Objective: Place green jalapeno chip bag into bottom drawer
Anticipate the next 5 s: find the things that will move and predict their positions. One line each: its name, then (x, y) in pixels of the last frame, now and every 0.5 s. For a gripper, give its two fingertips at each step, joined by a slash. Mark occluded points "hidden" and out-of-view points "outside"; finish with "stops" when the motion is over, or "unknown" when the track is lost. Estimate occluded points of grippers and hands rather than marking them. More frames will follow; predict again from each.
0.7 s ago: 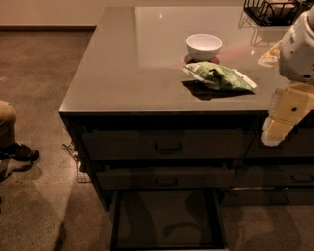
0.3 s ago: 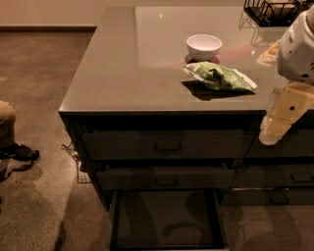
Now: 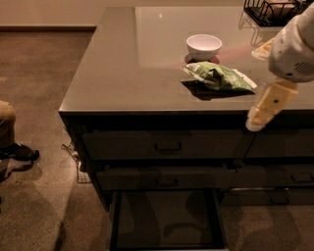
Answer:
green jalapeno chip bag: (219, 77) (219, 77) (219, 77) (219, 77) (218, 78) (217, 82) (220, 90) (221, 99) (217, 122) (208, 153) (200, 172)
robot gripper: (253, 127)/(254, 54) (231, 112)/(242, 50) (216, 99)/(229, 50) (205, 88)/(215, 57) (204, 82)/(209, 67) (207, 79)/(209, 73) (212, 81)/(213, 76) (214, 91)/(215, 85) (210, 114)/(211, 108) (200, 144)/(201, 138) (192, 163)/(194, 158)

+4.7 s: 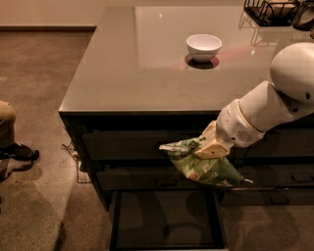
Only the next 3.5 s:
green jalapeno chip bag: (204, 163) (198, 176) (192, 190) (188, 199) (186, 200) (178, 203) (171, 207) (167, 210)
robot gripper: (195, 154)/(197, 149) (190, 167)/(192, 163) (186, 181)/(187, 176) (182, 190)/(184, 186) (181, 191)/(183, 187) (174, 194)/(176, 190) (168, 199)/(170, 195) (164, 201)/(166, 198)

